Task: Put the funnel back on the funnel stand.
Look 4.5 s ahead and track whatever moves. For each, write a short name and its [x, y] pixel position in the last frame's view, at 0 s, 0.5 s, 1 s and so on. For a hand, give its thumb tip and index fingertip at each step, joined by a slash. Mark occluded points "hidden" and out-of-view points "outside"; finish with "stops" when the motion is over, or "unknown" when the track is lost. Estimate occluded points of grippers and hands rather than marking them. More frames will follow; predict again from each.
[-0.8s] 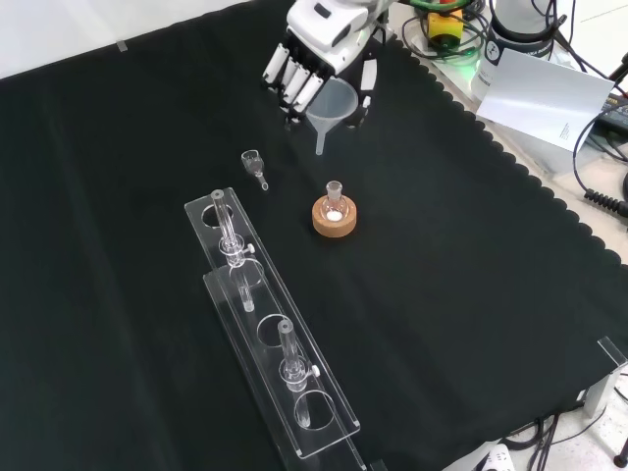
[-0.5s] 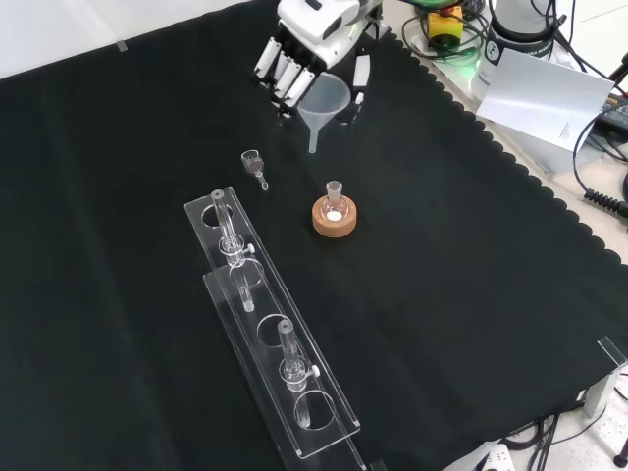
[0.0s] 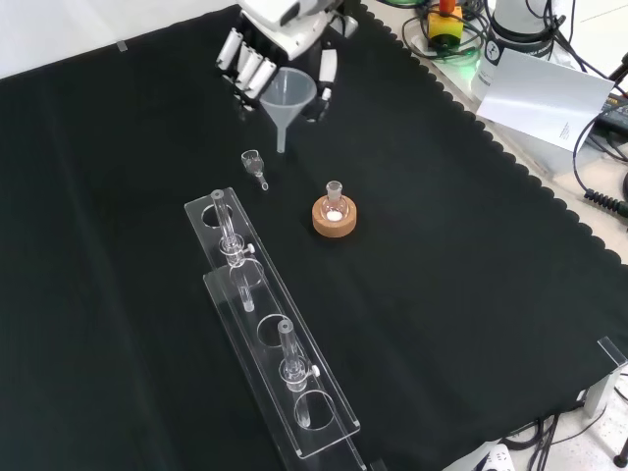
translucent plastic funnel: [286, 100] [241, 98] [219, 129] [206, 146] [204, 165] [204, 186] [204, 202] [210, 201] stops
white five-fingered robot hand: [311, 118]/[243, 116] [270, 119]/[196, 114] [247, 148]/[174, 147] [235, 165]/[161, 168] [234, 183]/[161, 189] [234, 190]/[153, 202] [236, 195]/[147, 212] [248, 186]/[155, 202] [264, 162]/[177, 166] [290, 132]/[201, 134]

